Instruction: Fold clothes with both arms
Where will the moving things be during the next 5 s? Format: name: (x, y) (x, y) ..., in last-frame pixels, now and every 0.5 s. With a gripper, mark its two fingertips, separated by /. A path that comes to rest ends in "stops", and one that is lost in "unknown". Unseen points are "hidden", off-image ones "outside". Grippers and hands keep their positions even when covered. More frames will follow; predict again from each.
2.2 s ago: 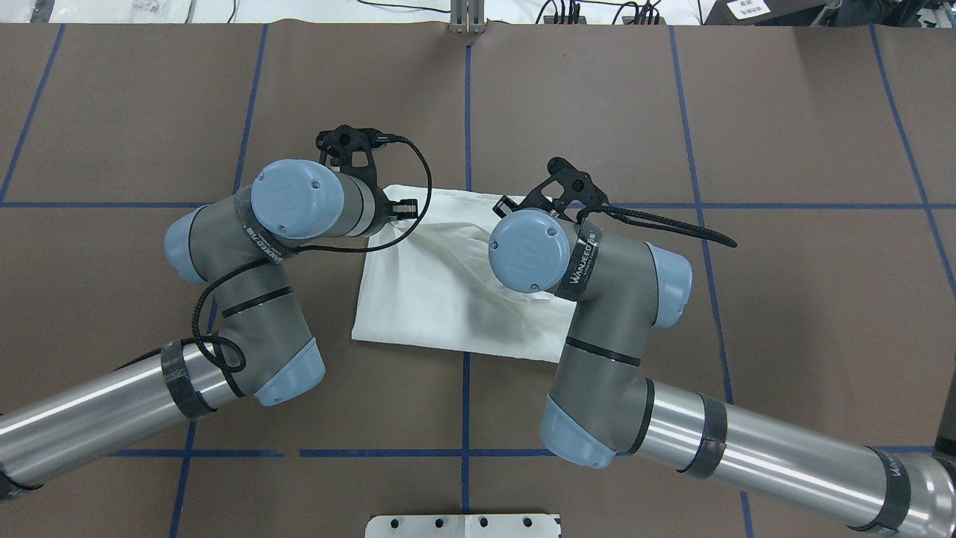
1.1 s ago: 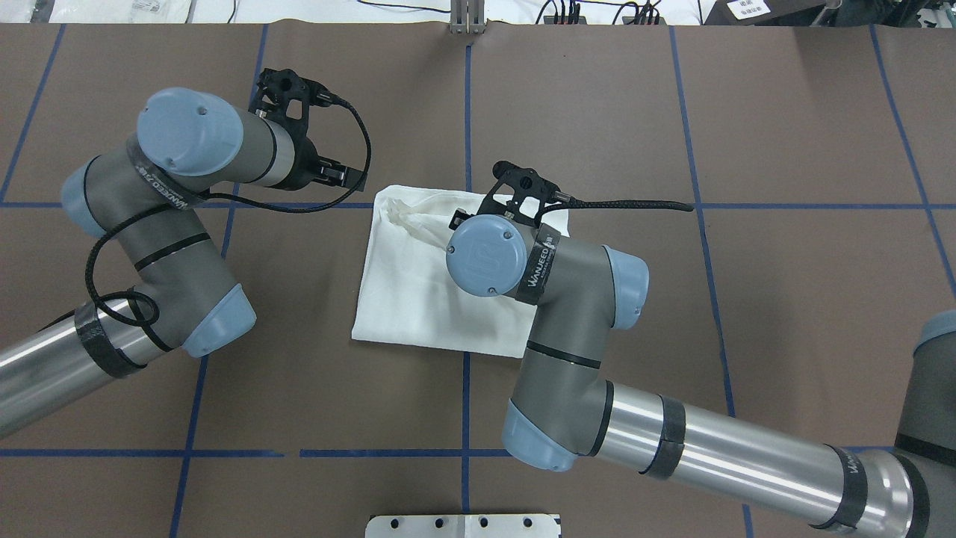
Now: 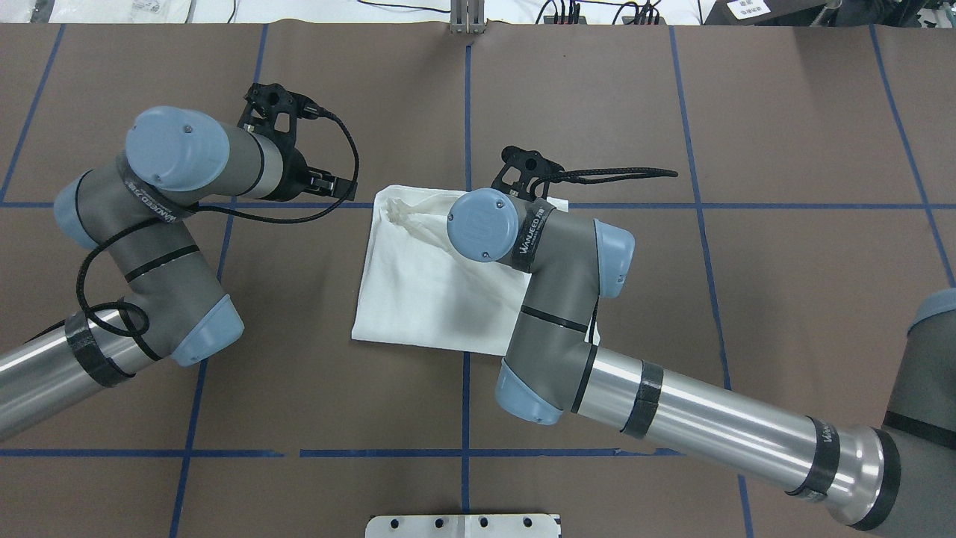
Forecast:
white folded shirt: (472, 273) (473, 273) (477, 269) (498, 249) stops
robot's left gripper: (299, 175)/(350, 190) (300, 176)/(350, 190) (300, 176)/(351, 189) (300, 176)/(351, 189) (300, 176)/(351, 189) (299, 177)/(350, 190) (299, 177)/(350, 190) (299, 178)/(350, 190) (301, 177)/(352, 189) (302, 177)/(354, 188) (275, 194)/(326, 208)
robot's right gripper: (504, 214)/(546, 232) (525, 224)/(543, 232) (537, 215)/(538, 215) (560, 187)/(561, 188) (535, 164)/(557, 172) (479, 187)/(530, 205) (469, 235)/(518, 254) (498, 217)/(546, 233) (524, 168)/(571, 184) (523, 148)/(572, 162) (586, 150)/(643, 155)

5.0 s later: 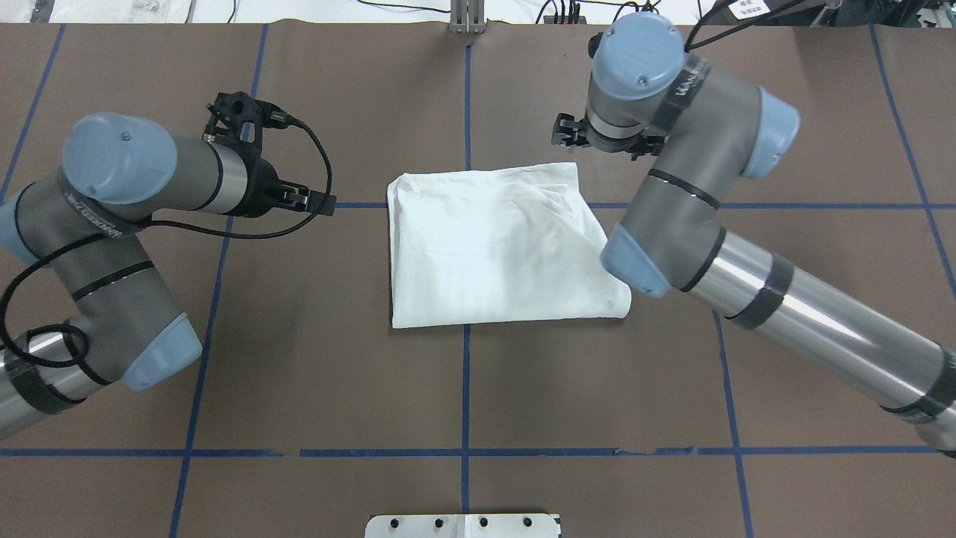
robot's left gripper: (280, 192)/(331, 206) (165, 179)/(217, 208) outside outside outside outside outside outside stops
robot's right gripper: (575, 149)/(632, 155) (767, 159)/(829, 151) outside outside stops

